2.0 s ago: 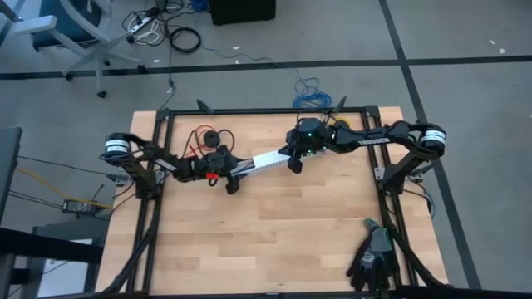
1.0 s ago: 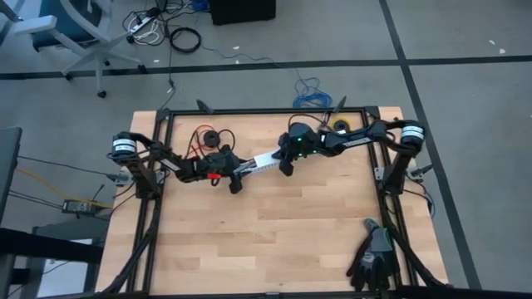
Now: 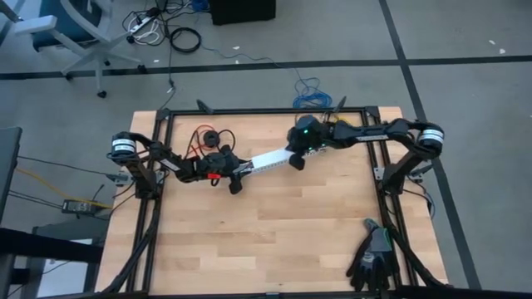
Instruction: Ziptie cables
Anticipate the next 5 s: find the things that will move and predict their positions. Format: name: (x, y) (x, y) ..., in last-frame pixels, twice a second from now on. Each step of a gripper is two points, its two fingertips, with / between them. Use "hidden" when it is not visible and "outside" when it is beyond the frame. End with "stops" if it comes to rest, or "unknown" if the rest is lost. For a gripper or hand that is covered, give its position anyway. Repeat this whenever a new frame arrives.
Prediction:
white cable duct cover: (299, 149) (293, 150) (293, 150) (294, 153) (295, 156) (295, 158) (295, 160) (294, 158) (294, 156) (294, 154) (292, 151)
robot's left gripper: (247, 163)/(250, 172) (247, 162)/(250, 171) (247, 161)/(251, 173) (240, 154)/(245, 167) (233, 156)/(238, 169) (232, 155)/(239, 167) (235, 153)/(243, 169) (236, 160)/(240, 176) stops
robot's right gripper: (283, 150)/(283, 150) (267, 161)/(267, 161) (260, 163)/(260, 163) (261, 161)/(261, 161) (261, 161)/(261, 161) (261, 162)/(261, 162) (261, 163)/(261, 163) (261, 163)/(261, 163) (261, 164)/(261, 164) (263, 162)/(263, 162) (285, 154)/(285, 154)

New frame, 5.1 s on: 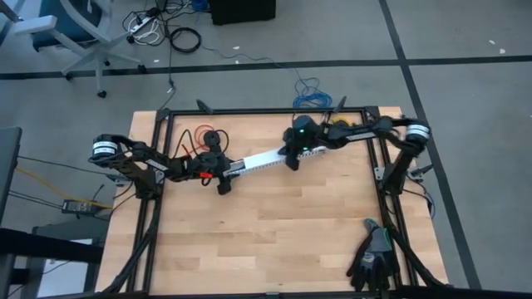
white cable duct cover: (291, 150) (288, 151) (288, 151) (285, 152) (284, 152) (284, 151) (284, 150) (284, 151) (284, 152) (282, 153) (274, 154)
robot's right gripper: (279, 155)/(279, 155) (252, 163)/(252, 163) (274, 150)/(274, 150) (268, 161)/(268, 161) (249, 166)/(249, 166) (250, 166)/(250, 166) (250, 165)/(250, 165) (250, 165)/(250, 165) (272, 153)/(272, 153) (270, 156)/(270, 156) (249, 163)/(249, 163)

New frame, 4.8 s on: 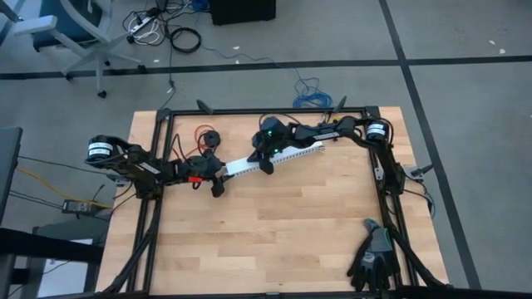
robot's right gripper: (250, 165)/(250, 165) (250, 163)/(250, 163) (250, 162)/(250, 162) (250, 162)/(250, 162) (250, 162)/(250, 162) (270, 152)/(270, 152) (260, 160)/(260, 160) (256, 160)/(256, 160) (263, 160)/(263, 160) (266, 160)/(266, 160) (268, 159)/(268, 159)

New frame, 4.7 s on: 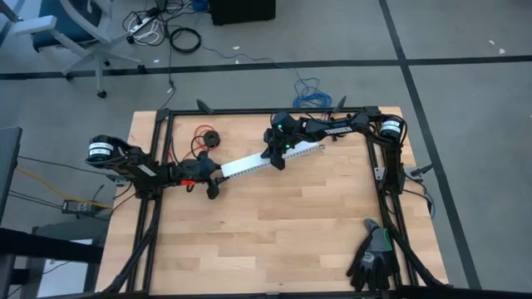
robot's left gripper: (225, 168)/(229, 178) (225, 168)/(229, 178) (225, 167)/(229, 179) (224, 168)/(228, 180) (225, 165)/(229, 178) (219, 155)/(224, 167) (212, 145)/(219, 158) (208, 145)/(215, 157) (199, 143)/(206, 155) stops
robot's right gripper: (267, 159)/(267, 159) (268, 159)/(268, 159) (269, 153)/(269, 153) (269, 153)/(269, 153) (271, 149)/(271, 149) (287, 148)/(287, 148) (310, 150)/(310, 150) (317, 155)/(317, 155) (321, 158)/(321, 158) (326, 156)/(326, 156) (331, 152)/(331, 152)

